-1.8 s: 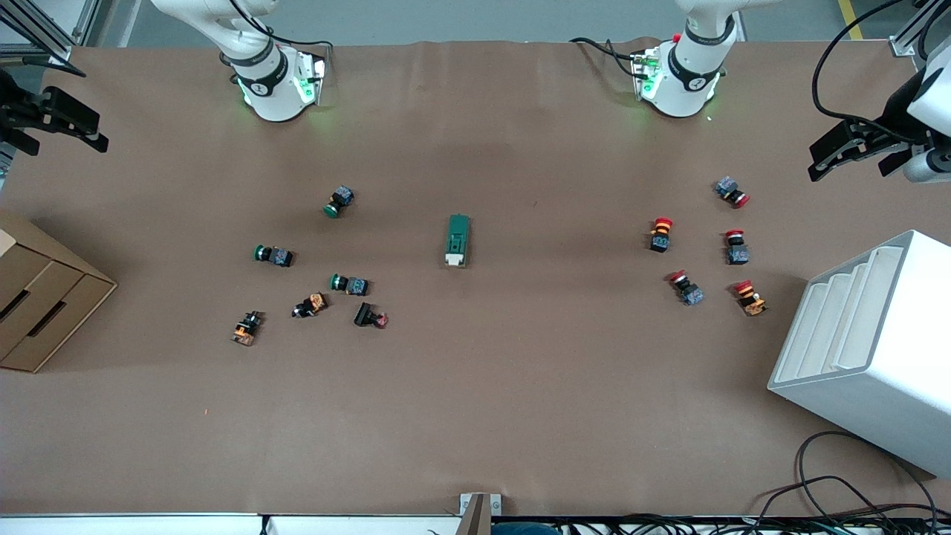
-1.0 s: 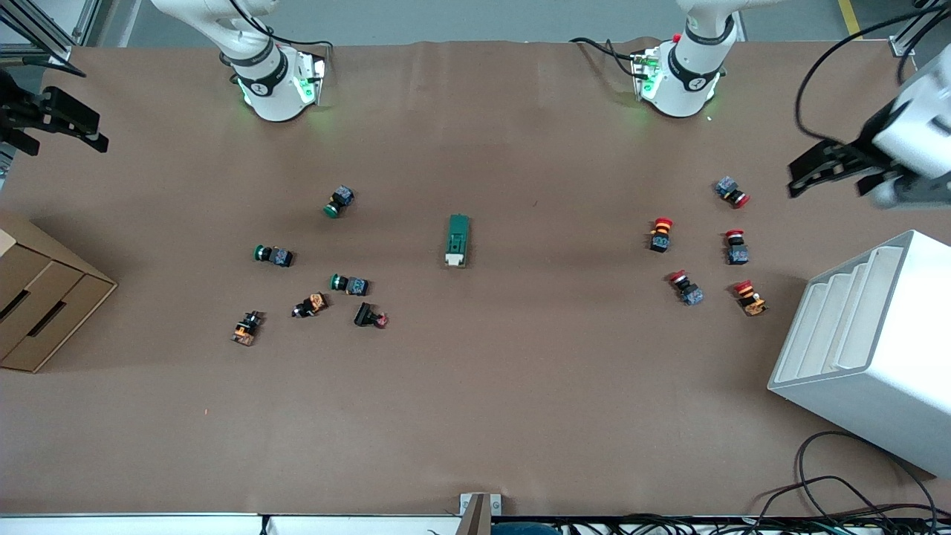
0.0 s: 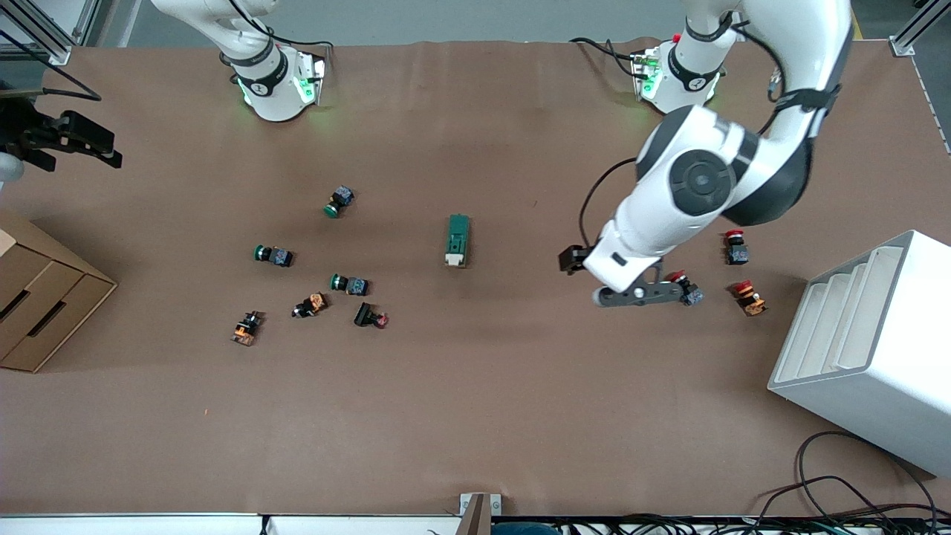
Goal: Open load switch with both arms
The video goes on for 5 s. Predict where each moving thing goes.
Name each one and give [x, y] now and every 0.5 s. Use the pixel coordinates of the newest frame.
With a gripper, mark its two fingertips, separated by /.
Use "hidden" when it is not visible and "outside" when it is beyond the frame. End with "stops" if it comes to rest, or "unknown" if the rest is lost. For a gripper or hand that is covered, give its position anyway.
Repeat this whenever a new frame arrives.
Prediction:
robot's left gripper: [573, 270]/[620, 266] [497, 263]/[541, 258] [447, 245]/[488, 240] [437, 220]/[475, 218] [437, 207]/[473, 210] [445, 212]/[480, 214] stops
robot's right gripper: [56, 165]/[118, 162] [78, 212]/[135, 210] [131, 268]/[181, 270] [227, 247]/[270, 272] [319, 246]/[346, 282] [402, 250]/[415, 290] [440, 241]/[449, 279] [448, 234]/[457, 271] [447, 223]/[457, 260] [444, 210]/[456, 247] [443, 198]/[456, 234]

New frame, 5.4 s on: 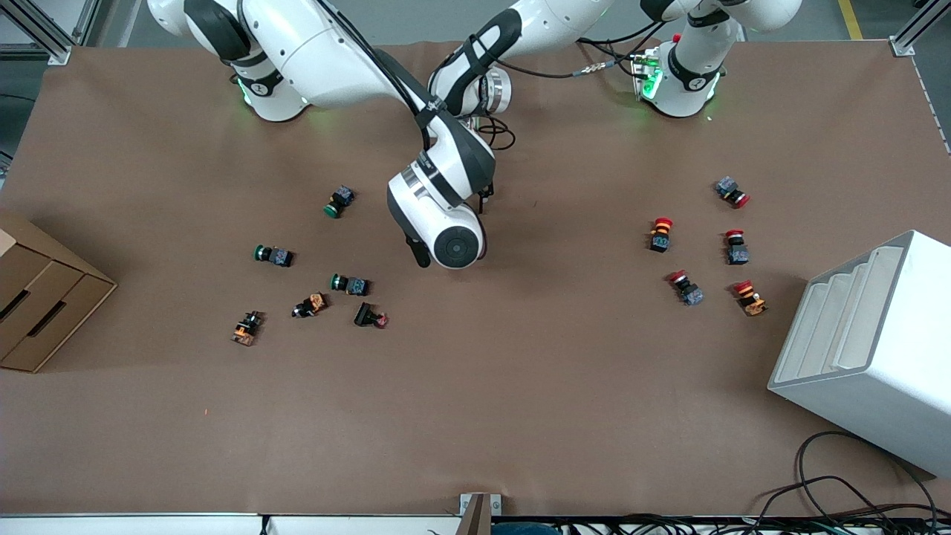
robot's left gripper: [444, 211]/[480, 212] [444, 211]/[479, 212] [444, 211]/[479, 212] [444, 211]/[479, 212] [443, 211]/[478, 212] [428, 209]/[466, 204] [438, 217]/[481, 206] [497, 266]/[544, 251] [587, 291]/[641, 279] [643, 309]/[698, 295] [722, 302]/[778, 288]
robot's right gripper: [444, 189]/[459, 224] [441, 186]/[456, 221] [441, 187]/[456, 221] [401, 230]/[428, 261] [270, 264]/[316, 281] [144, 265]/[198, 266] [67, 241]/[125, 241] [59, 234]/[119, 234] [75, 231]/[134, 227] [59, 228]/[119, 220] [54, 197]/[116, 193]

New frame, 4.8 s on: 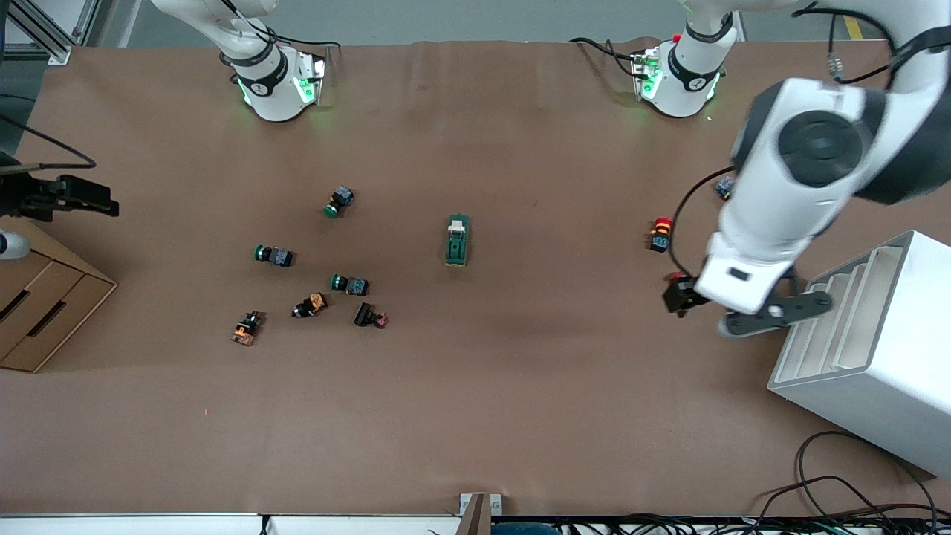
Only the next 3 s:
robot's left gripper: [682, 312]/[737, 297] [761, 286]/[820, 274] [793, 238]/[852, 231] [784, 201]/[842, 194] [780, 199]/[838, 194] [786, 189]/[846, 187] [798, 185]/[860, 183]
robot's right gripper: [53, 215]/[115, 210] [45, 176]/[108, 173] [46, 152]/[110, 152] [45, 142]/[109, 143] [51, 141]/[114, 141] [54, 139]/[117, 139] [62, 132]/[125, 130]

